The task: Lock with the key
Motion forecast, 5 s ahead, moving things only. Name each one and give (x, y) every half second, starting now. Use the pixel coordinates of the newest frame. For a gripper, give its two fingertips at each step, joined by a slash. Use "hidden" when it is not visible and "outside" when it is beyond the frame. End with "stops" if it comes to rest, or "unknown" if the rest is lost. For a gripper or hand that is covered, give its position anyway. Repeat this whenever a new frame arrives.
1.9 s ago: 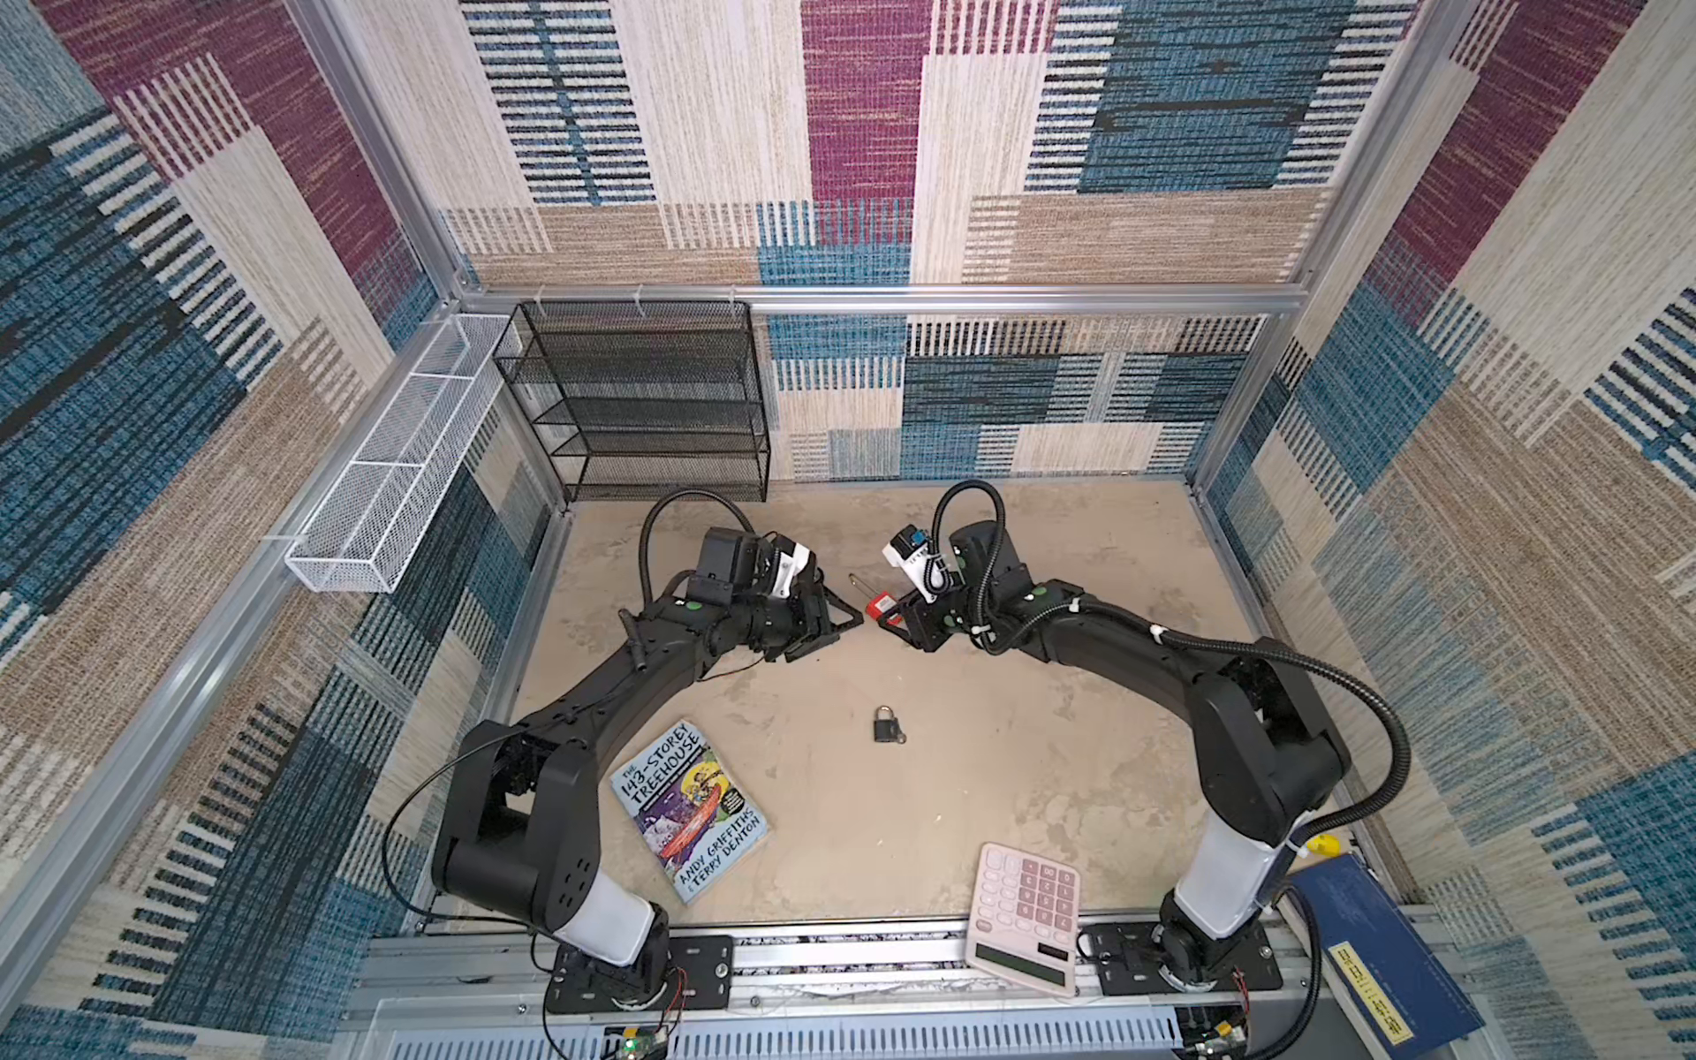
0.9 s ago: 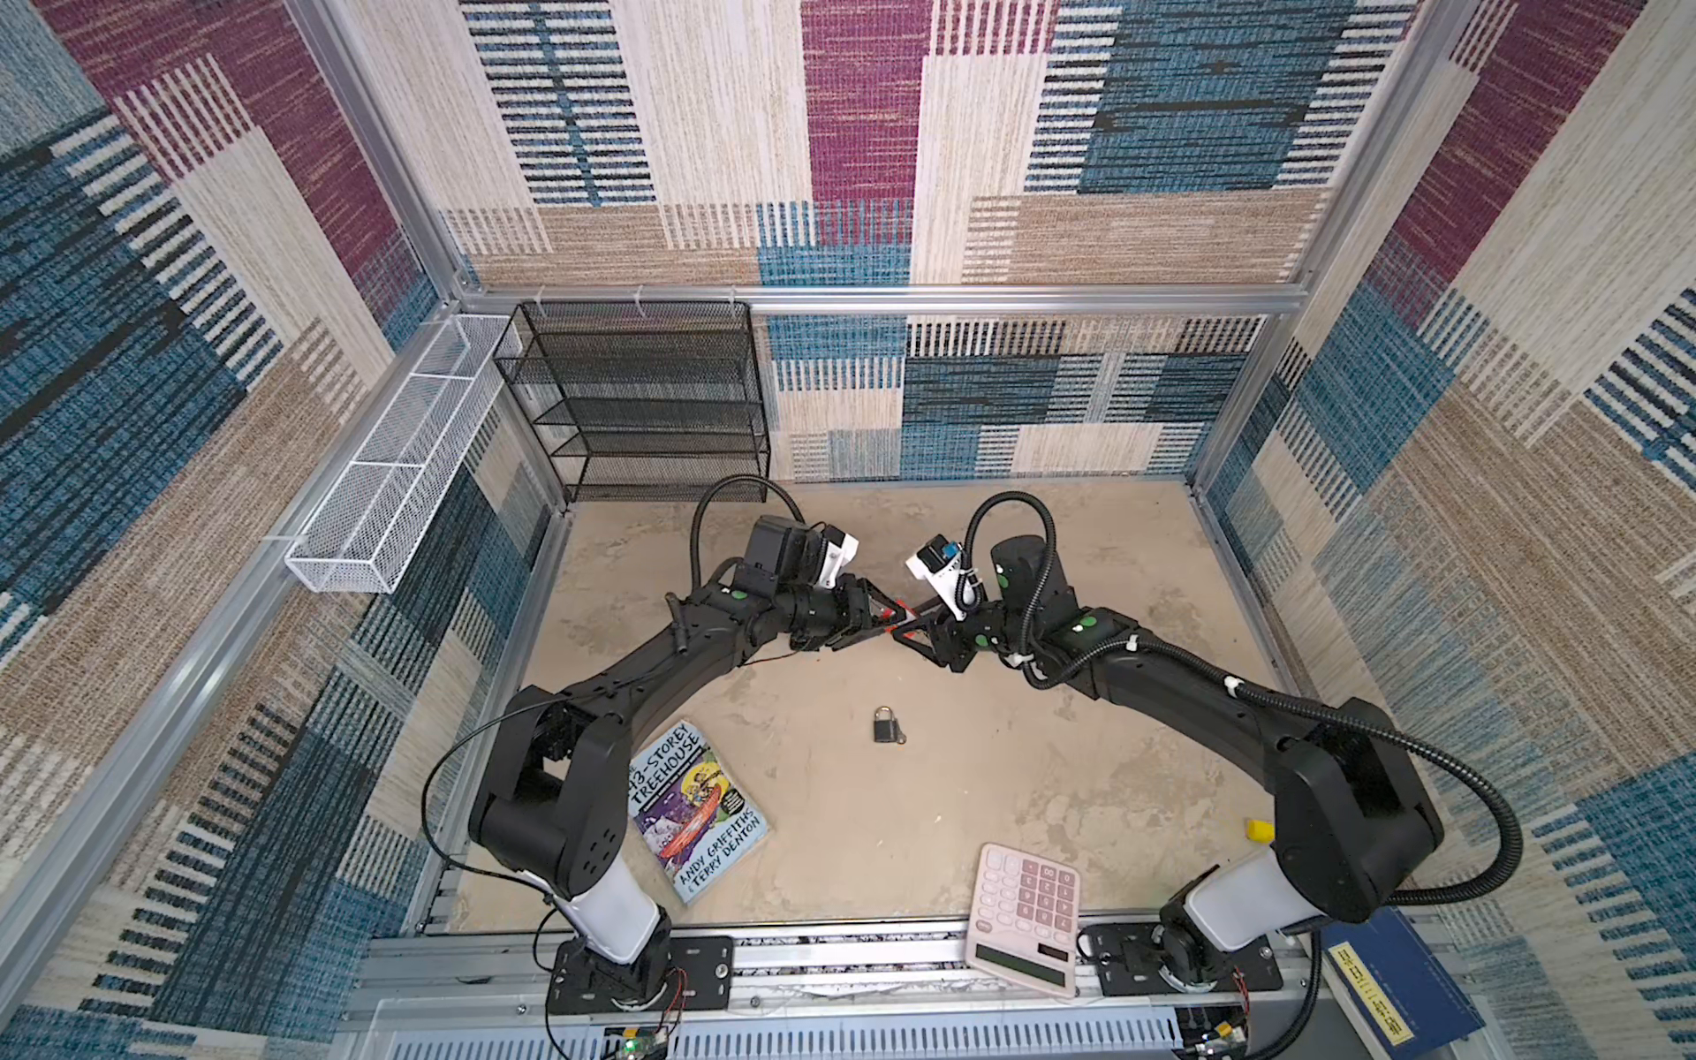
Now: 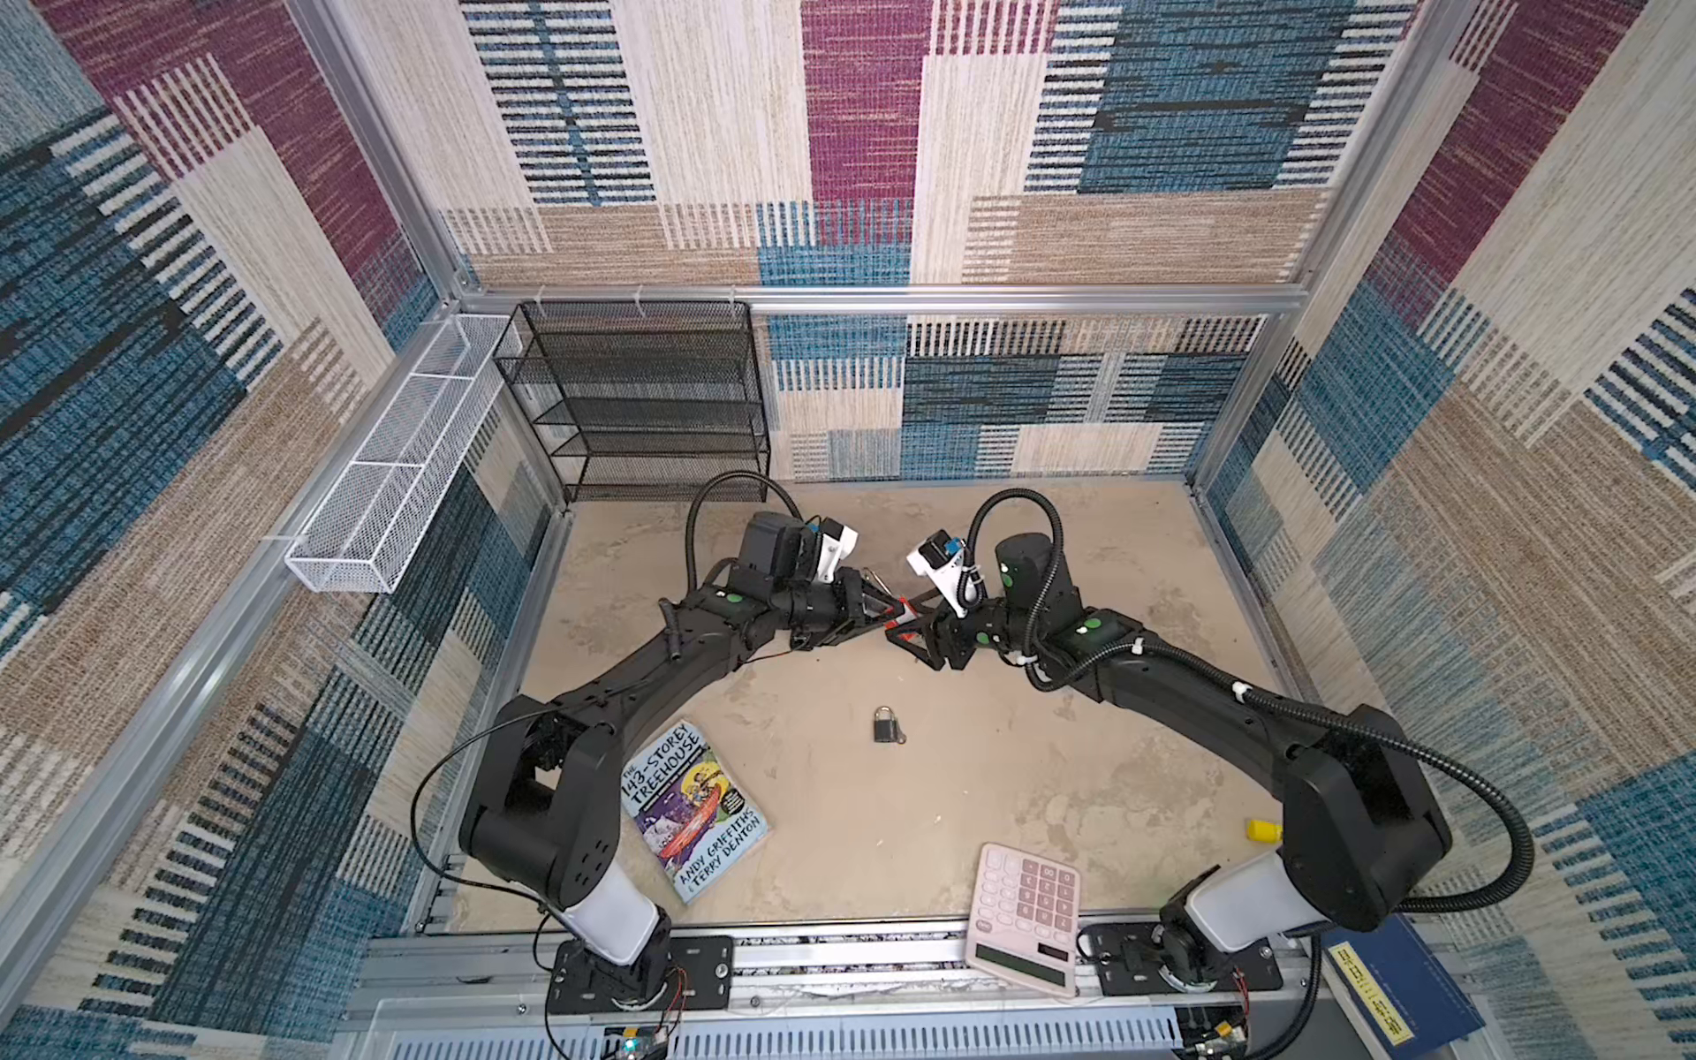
red padlock: (890, 607) (888, 580) (885, 542) (880, 509) (877, 506) (874, 508) stops
small silver key: hidden (917, 615) (923, 571) (925, 532) (922, 530) hidden hidden hidden hidden hidden hidden
robot's left gripper: (896, 614)/(902, 610) (892, 585)/(897, 582) (892, 534)/(895, 532) (884, 508)/(885, 508) (881, 509)/(882, 509) (881, 512)/(882, 512) (875, 509)/(879, 510) (822, 497)/(826, 497) stops
robot's right gripper: (888, 634)/(911, 606) (913, 603)/(945, 577) (939, 553)/(943, 538) (923, 538)/(915, 525) (901, 528)/(895, 520) stops

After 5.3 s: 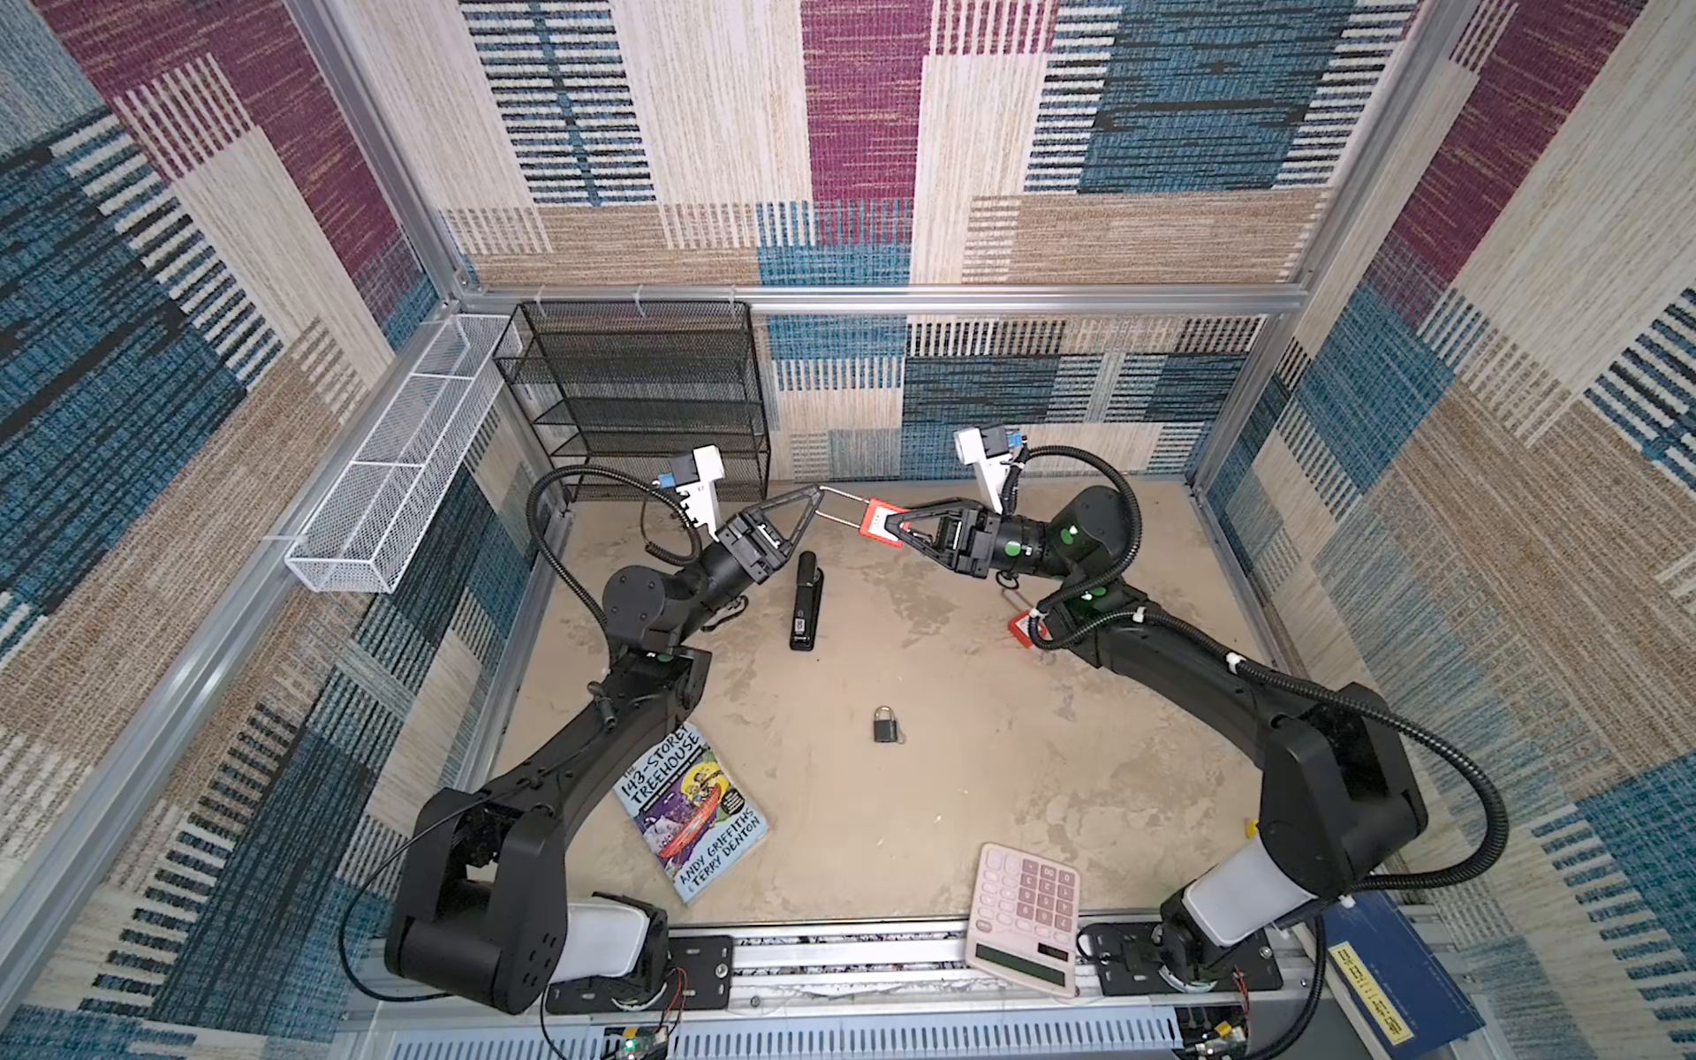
robot's right gripper: (887, 522)/(884, 518) (884, 520)/(881, 517) (881, 516)/(877, 513) (884, 520)/(880, 518) (881, 518)/(879, 513) (876, 517)/(873, 512) (876, 515)/(871, 512) (863, 506)/(860, 502) (862, 510)/(860, 505) stops

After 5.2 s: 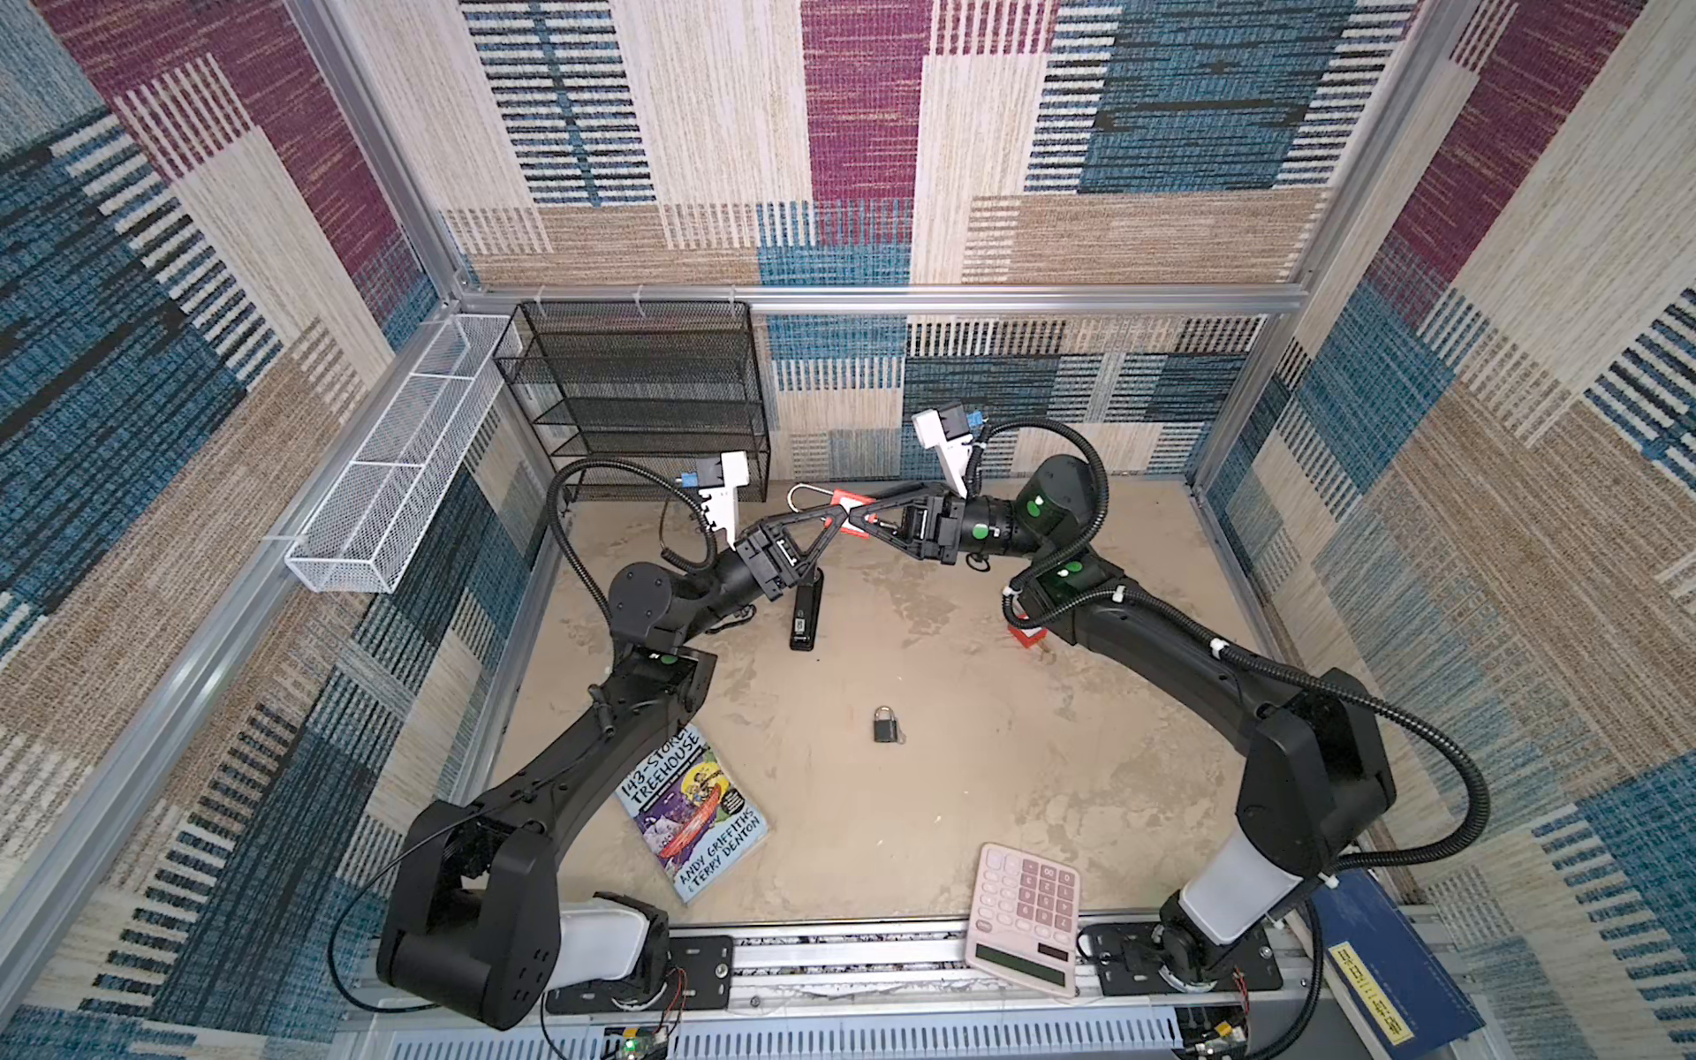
red padlock: (835, 506) (833, 504) (835, 503) (833, 503) (832, 503) (832, 506) (830, 508) (826, 507) (873, 557) (924, 635) (932, 686)
small silver key: hidden (881, 520) (882, 519) (882, 519) (881, 519) (880, 522) (882, 526) (888, 529) (936, 519) (996, 510) (1015, 509)
robot's left gripper: (842, 509)/(843, 511) (835, 506)/(836, 507) (836, 506)/(836, 507) (835, 506)/(836, 507) (836, 506)/(836, 507) (836, 507)/(837, 508) (832, 515)/(833, 516) (823, 511)/(823, 511) (862, 540)/(863, 538) (925, 636)/(928, 633) (940, 696)/(946, 695)
robot's right gripper: (851, 515)/(848, 508) (869, 523)/(864, 510) (885, 515)/(881, 508) (880, 513)/(877, 507) (873, 520)/(871, 515) (874, 520)/(873, 519) (876, 527)/(876, 526) (891, 531)/(891, 530) (945, 516)/(945, 516) (1019, 513)/(1021, 513) (1023, 515)/(1024, 516)

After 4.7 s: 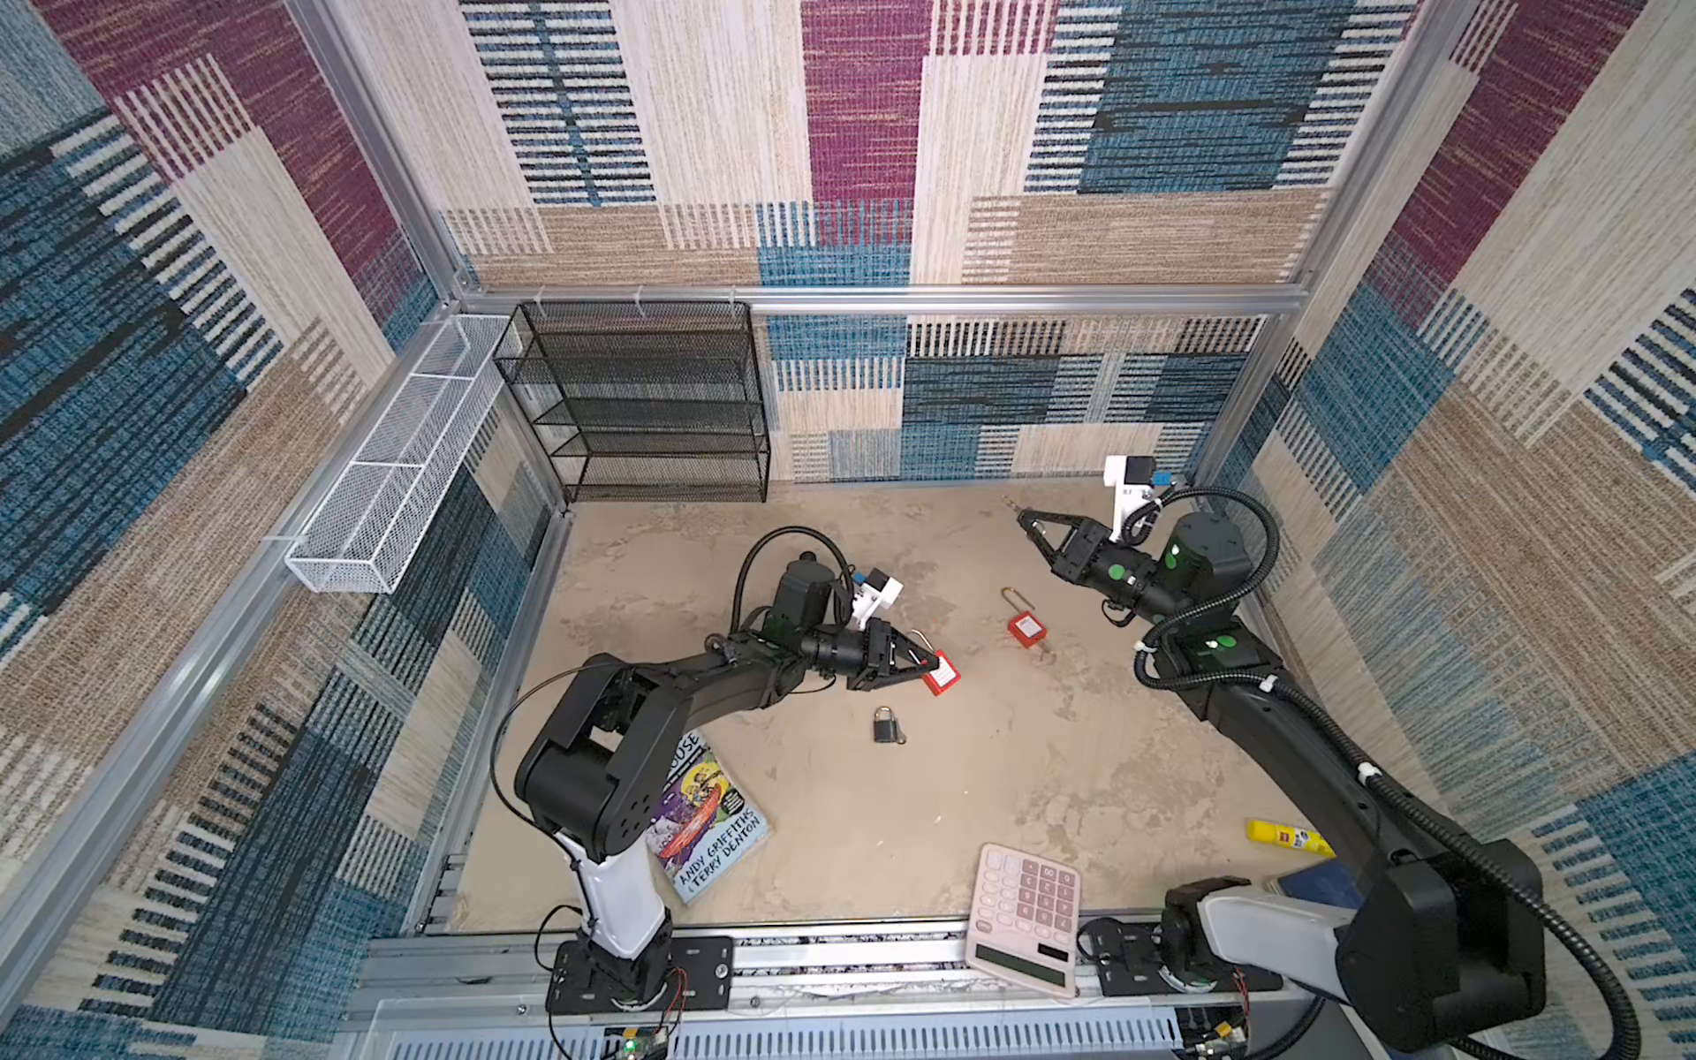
red padlock: (936, 665) (930, 699) (929, 718) stops
small silver key: (1015, 509) (1015, 509) (1015, 509) (1015, 509) (1015, 509) (1018, 509) (1020, 523) (1015, 583) (988, 665) (983, 684) (959, 708)
robot's left gripper: (932, 667)/(936, 663) (933, 709)/(939, 708) (927, 724)/(934, 723) (932, 718)/(939, 718) (927, 717)/(940, 716) (923, 710)/(946, 710) (912, 700)/(939, 701) (891, 649)/(921, 653) (871, 633)/(904, 637) (843, 635)/(877, 638) (838, 638)/(873, 642)
robot's right gripper: (1021, 515)/(1023, 515) (1023, 515)/(1024, 516) (1023, 516)/(1024, 517) (1021, 518)/(1023, 518) (1024, 515)/(1025, 515) (1026, 515)/(1027, 516) (1028, 520)/(1029, 520) (1021, 601)/(1022, 603) (993, 668)/(993, 670) (989, 686)/(990, 688) (966, 710)/(967, 712)

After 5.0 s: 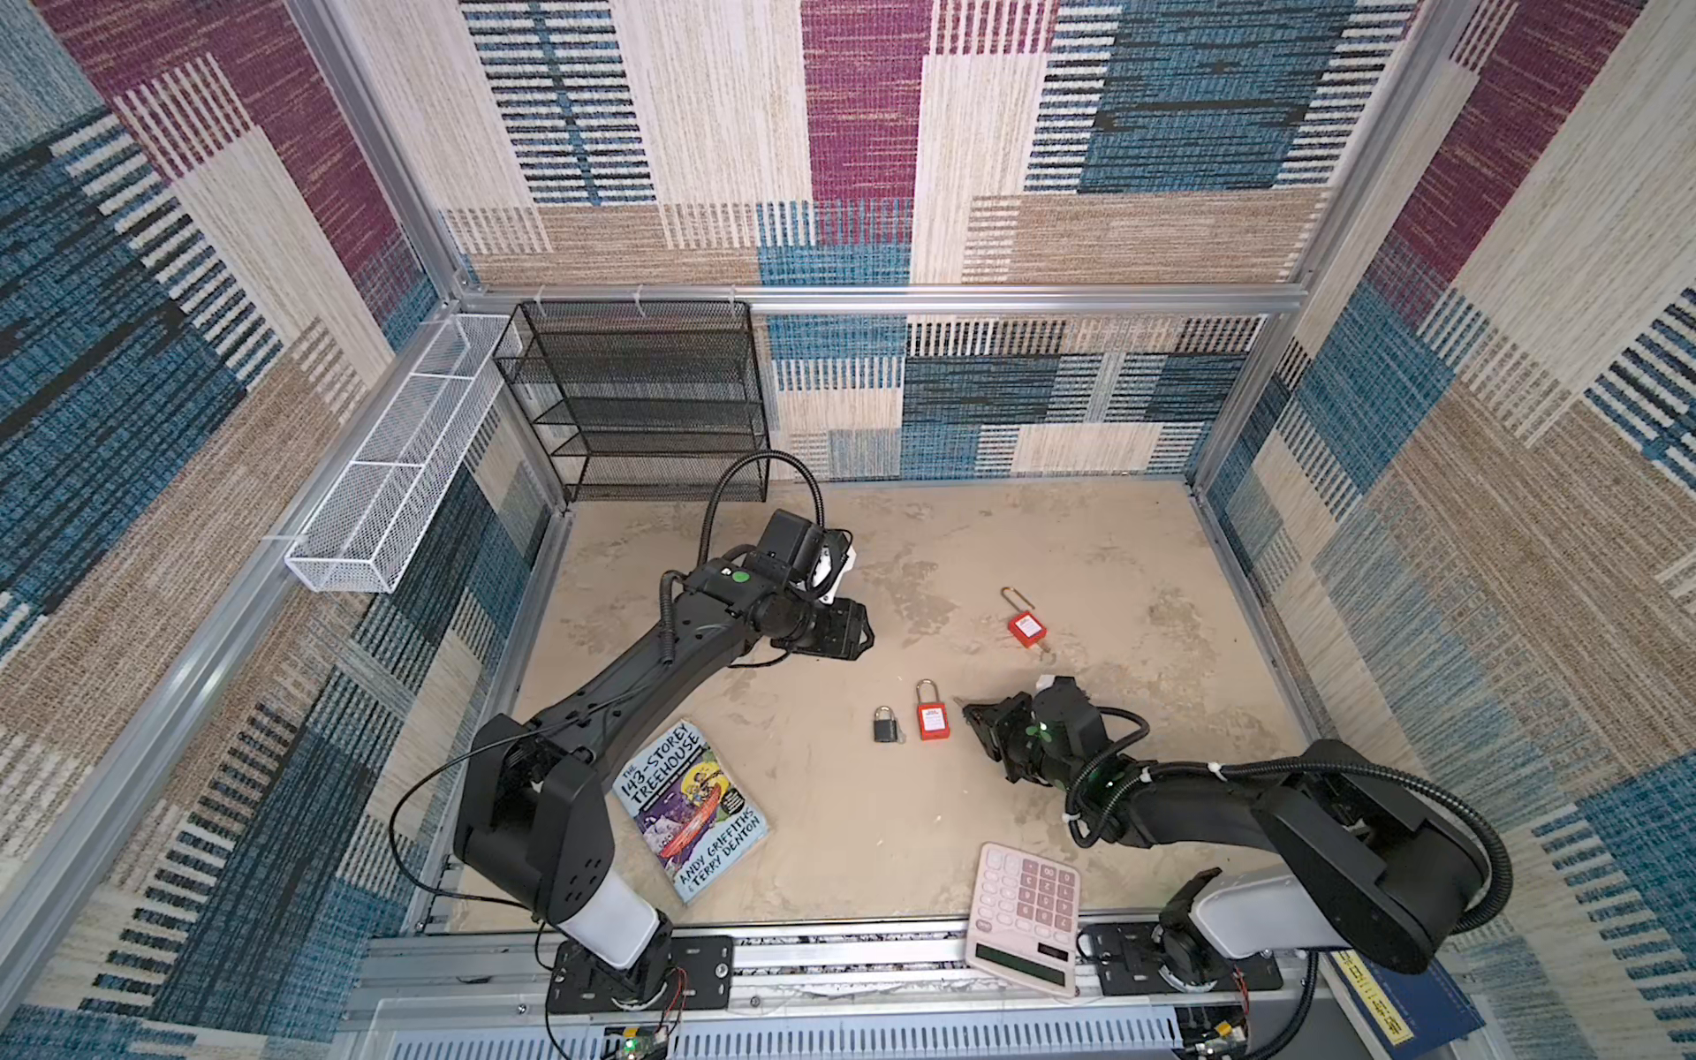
red padlock: (1023, 620) (1023, 620) (1023, 620) (1023, 620) (1023, 620) (1023, 620) (1023, 620) (1023, 620) (1023, 620) (999, 613) (976, 605)
robot's right gripper: (966, 710)/(967, 712) (959, 709)/(960, 712) (957, 710)/(957, 713) (955, 706)/(959, 719) (960, 700)/(969, 731) (999, 660)/(1016, 705) (1028, 588)/(1076, 609) (1011, 629)/(1064, 626) (1007, 633)/(1046, 627) (1010, 637)/(1033, 633) (1005, 620)/(1028, 615)

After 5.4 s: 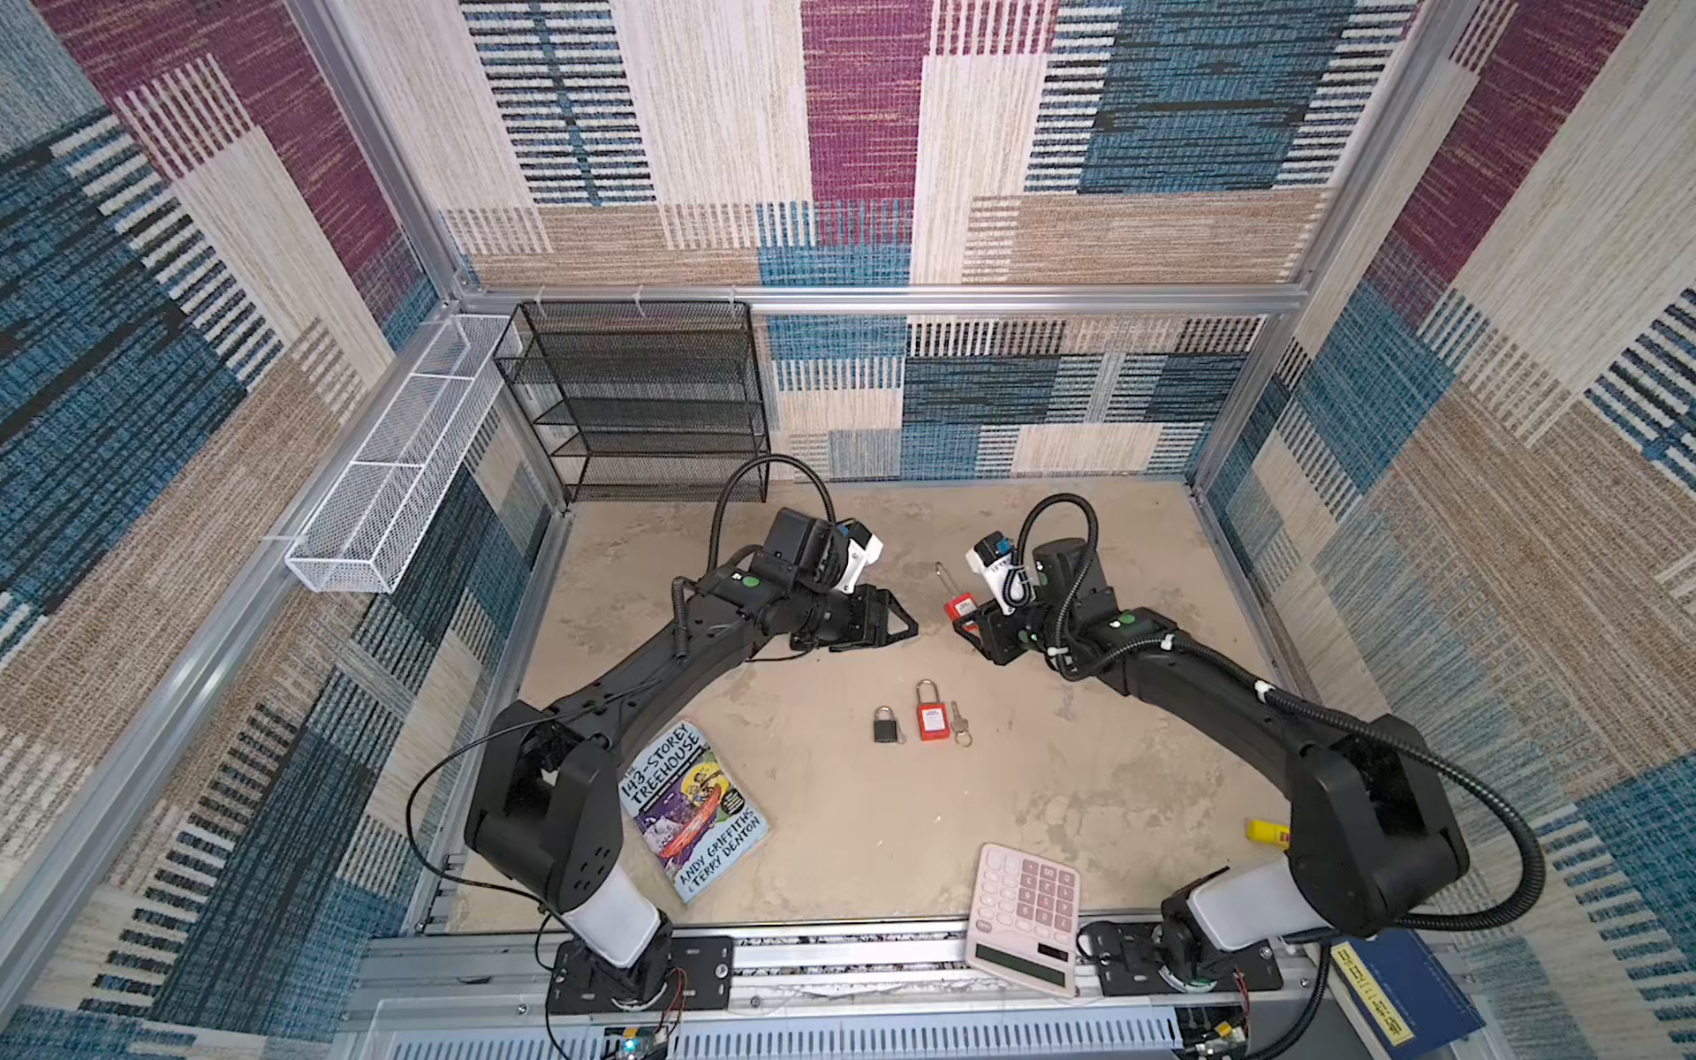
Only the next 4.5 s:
red padlock: (957, 599) (921, 606) (908, 611) (906, 612) (903, 608) (894, 596) (890, 567) (891, 538) stops
robot's left gripper: (888, 634)/(917, 630) (893, 631)/(920, 627) (902, 630)/(914, 628) (906, 630)/(912, 628) (906, 623)/(913, 622) (892, 613)/(898, 611) (889, 582)/(893, 581) (892, 547)/(893, 547) stops
robot's right gripper: (957, 625)/(976, 613) (917, 637)/(934, 620) (906, 643)/(921, 624) (904, 645)/(920, 625) (897, 647)/(923, 614) (904, 643)/(938, 599) (963, 579)/(990, 554) (954, 560)/(956, 547) (922, 556)/(919, 546) (910, 548)/(908, 544)

